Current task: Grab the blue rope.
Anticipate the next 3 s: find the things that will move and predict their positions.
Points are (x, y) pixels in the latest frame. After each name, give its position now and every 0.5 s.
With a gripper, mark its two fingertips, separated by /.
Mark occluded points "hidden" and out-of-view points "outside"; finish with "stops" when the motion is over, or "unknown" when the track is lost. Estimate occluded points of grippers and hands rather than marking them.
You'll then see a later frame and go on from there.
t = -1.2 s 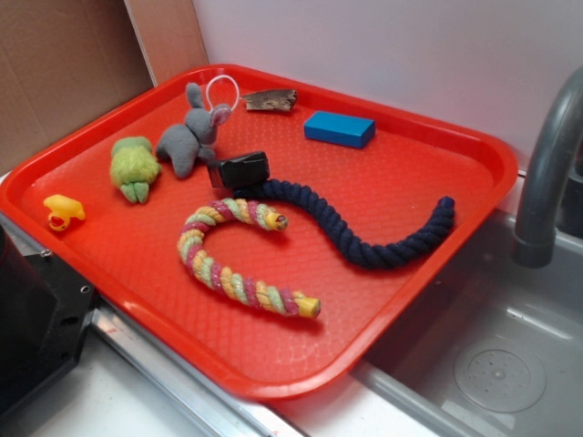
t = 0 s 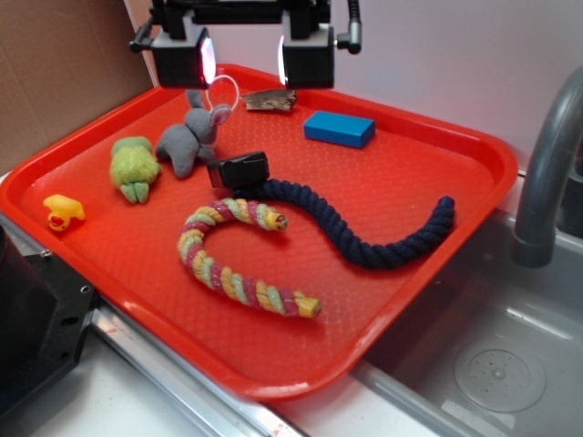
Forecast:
dark blue rope: (351, 233) (351, 233) (347, 238) (338, 249) (330, 261) (326, 260) (276, 132)
multicolored rope: (237, 258) (237, 258) (235, 259) (230, 263) (224, 267) stops
robot's right gripper: (207, 94)/(304, 92) (247, 155)/(336, 144) (311, 239)/(395, 229) (348, 253)/(409, 245) (273, 318)/(342, 309) (305, 310)/(345, 308) (244, 131)/(274, 140)

